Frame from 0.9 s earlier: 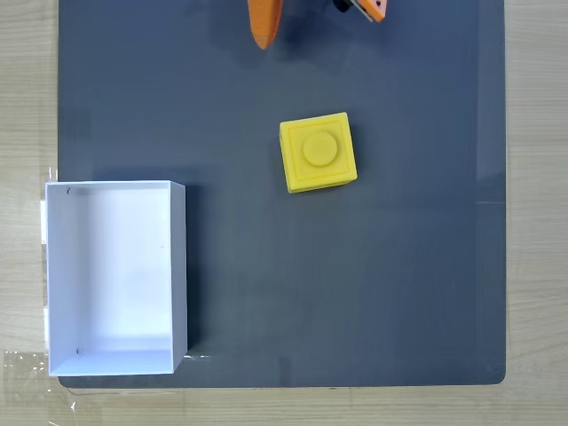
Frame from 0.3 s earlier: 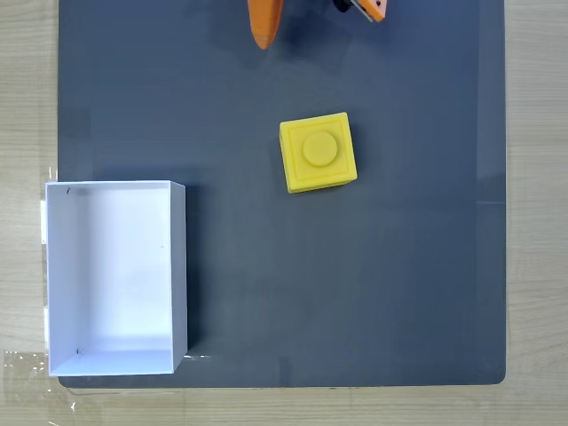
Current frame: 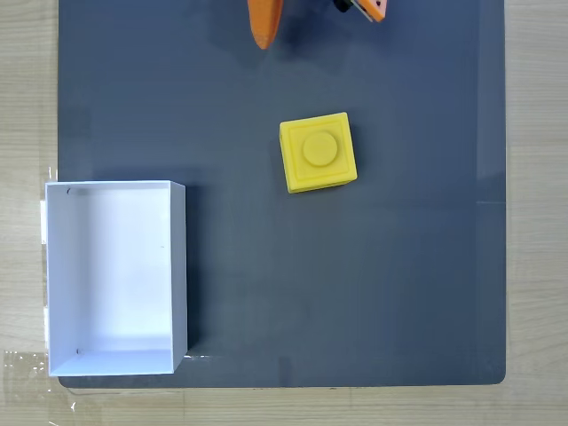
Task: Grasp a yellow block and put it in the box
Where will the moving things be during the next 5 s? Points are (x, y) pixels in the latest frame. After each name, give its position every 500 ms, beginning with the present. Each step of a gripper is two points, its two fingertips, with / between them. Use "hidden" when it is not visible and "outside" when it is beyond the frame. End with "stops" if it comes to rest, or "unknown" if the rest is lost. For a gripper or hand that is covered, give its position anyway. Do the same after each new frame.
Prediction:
yellow block: (318, 153) (318, 153) (318, 153) (318, 153) (318, 153) (318, 153) (318, 153) (318, 153) (318, 154) (299, 179) (204, 295)
gripper: (270, 46)/(269, 49) (270, 46)/(269, 49) (270, 46)/(269, 49) (270, 47)/(269, 50) (270, 46)/(269, 49) (267, 66)/(267, 69) (303, 109)/(303, 113) (296, 92)/(323, 178) (301, 115)/(333, 193) (303, 142)/(320, 183) (300, 243)/(306, 297)

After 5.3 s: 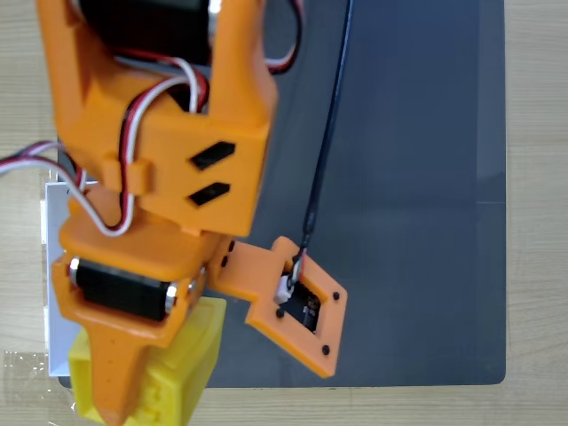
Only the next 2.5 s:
yellow block: (146, 365) (86, 331) (102, 316) (112, 320) (115, 314) (115, 314)
gripper: (174, 323)/(151, 385) (93, 307)/(64, 358) (121, 289)/(107, 335) (126, 281)/(102, 371) (220, 198)/(207, 253) (279, 71)/(279, 76)

